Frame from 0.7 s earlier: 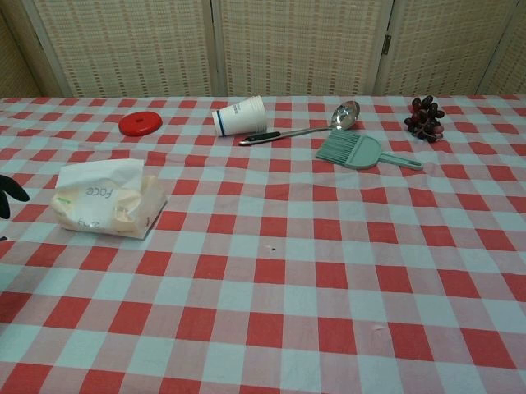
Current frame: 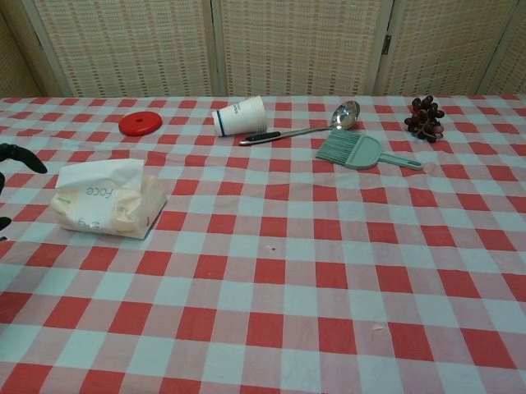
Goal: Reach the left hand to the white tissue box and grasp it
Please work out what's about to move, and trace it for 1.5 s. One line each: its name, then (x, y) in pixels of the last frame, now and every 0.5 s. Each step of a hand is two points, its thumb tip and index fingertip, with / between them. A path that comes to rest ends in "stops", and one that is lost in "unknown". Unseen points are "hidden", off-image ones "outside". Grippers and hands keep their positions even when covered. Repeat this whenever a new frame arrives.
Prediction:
left robot hand: (9, 221)/(44, 171) (83, 194)/(113, 155) (115, 187)/(131, 163) (116, 178)/(112, 168)

